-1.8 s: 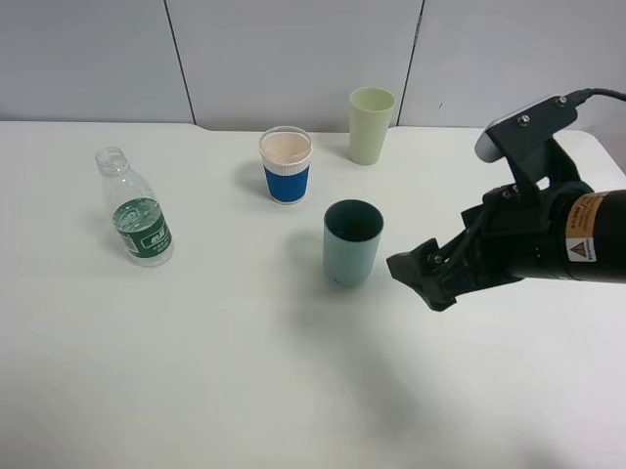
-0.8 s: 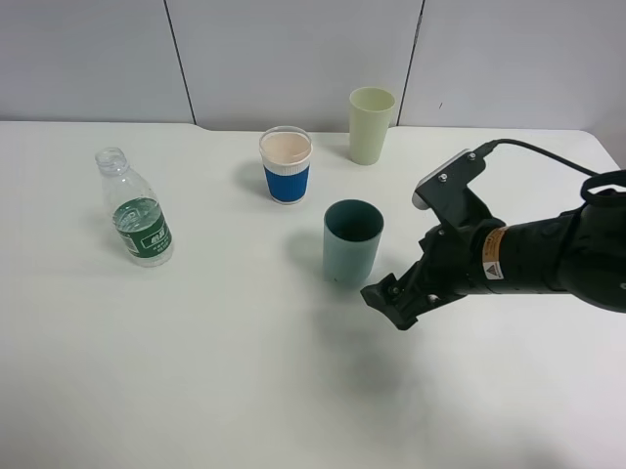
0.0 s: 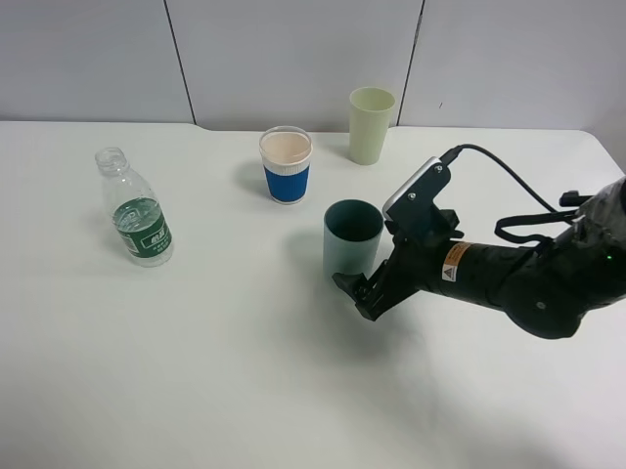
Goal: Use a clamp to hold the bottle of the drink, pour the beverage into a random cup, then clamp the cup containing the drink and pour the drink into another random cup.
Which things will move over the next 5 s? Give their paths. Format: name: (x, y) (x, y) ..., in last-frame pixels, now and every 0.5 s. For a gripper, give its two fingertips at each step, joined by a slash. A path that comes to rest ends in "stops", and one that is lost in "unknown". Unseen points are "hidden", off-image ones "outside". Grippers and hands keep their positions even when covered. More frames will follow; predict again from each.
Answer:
teal cup: (352, 243) (352, 243) (351, 244) (351, 244) (353, 241) (367, 228) (395, 185) (405, 157) (402, 123) (388, 79) (353, 84)
black robot gripper: (334, 278)/(381, 250) (319, 274)/(367, 240) (319, 269)/(366, 239) (320, 263)/(366, 237) (323, 255)/(369, 233) (335, 240)/(380, 220) (360, 197)/(407, 180) (372, 166)/(416, 154) (373, 125)/(414, 120) (363, 73)/(404, 73) (324, 88)/(368, 76)

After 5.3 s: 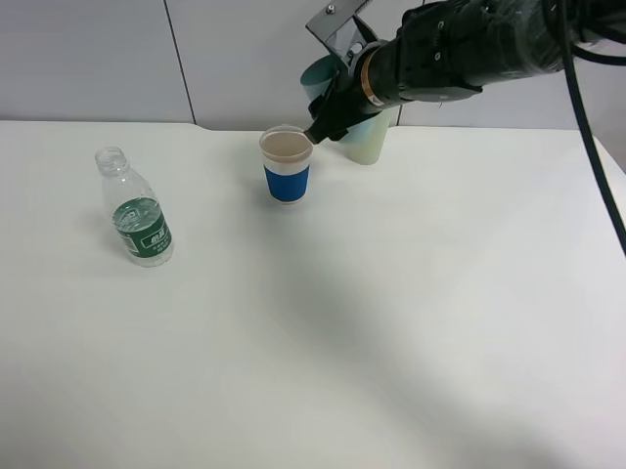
teal cup: (339, 99) (330, 86) (332, 83) (335, 79) (337, 76) (338, 73) (339, 70) (340, 66) (341, 61) stops
black robot gripper: (311, 107)/(353, 89) (302, 97)/(342, 76) (309, 103)/(341, 70) (317, 108)/(340, 65) (323, 109)/(339, 59) (327, 108)/(338, 54) (330, 107)/(337, 50) (332, 105)/(336, 47) (336, 102)/(334, 42) stops

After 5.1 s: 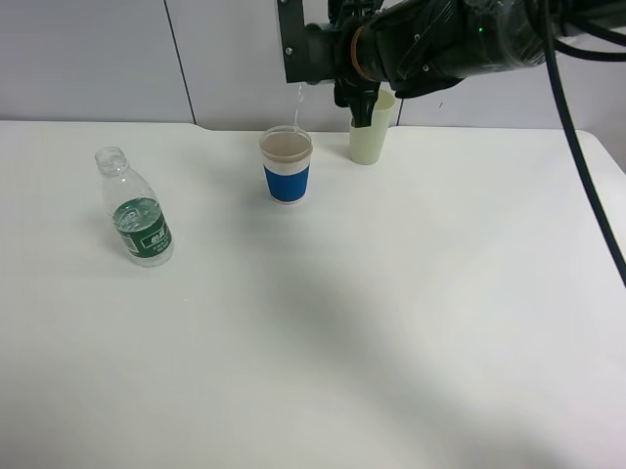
teal cup: (341, 58) (341, 58) (337, 57) (334, 57) (334, 57) (333, 57) (333, 57) (332, 69) (321, 74) (279, 34) (234, 57)
black robot gripper: (337, 99)/(333, 38) (337, 99)/(332, 38) (337, 100)/(323, 32) (338, 102)/(316, 28) (340, 102)/(314, 28) (342, 102)/(312, 29) (345, 102)/(309, 29) (326, 102)/(323, 49) (294, 88)/(331, 62) (245, 34)/(290, 23) (198, 69)/(255, 48)

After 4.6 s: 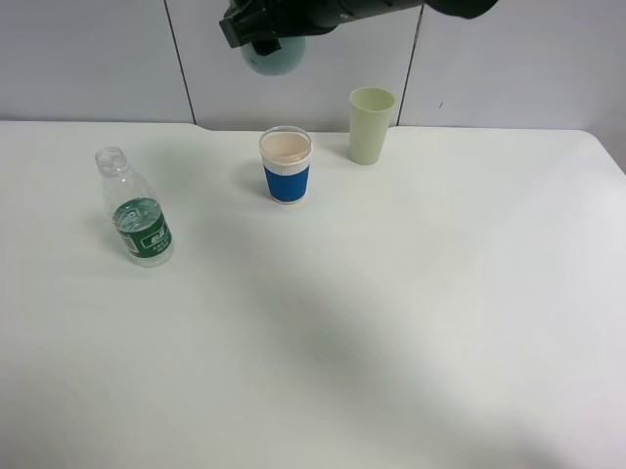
teal cup: (271, 26) (239, 68) (264, 136) (281, 195) (289, 222) (291, 229) (291, 233) stops
black robot gripper: (236, 23)/(282, 16) (202, 82)/(260, 61) (229, 154)/(285, 132) (251, 210)/(300, 189) (260, 234)/(304, 214) (262, 241)/(306, 221) (257, 245)/(311, 218) (251, 223)/(309, 197) (291, 168)/(339, 151) (415, 94)/(436, 87) (506, 69)/(514, 64)

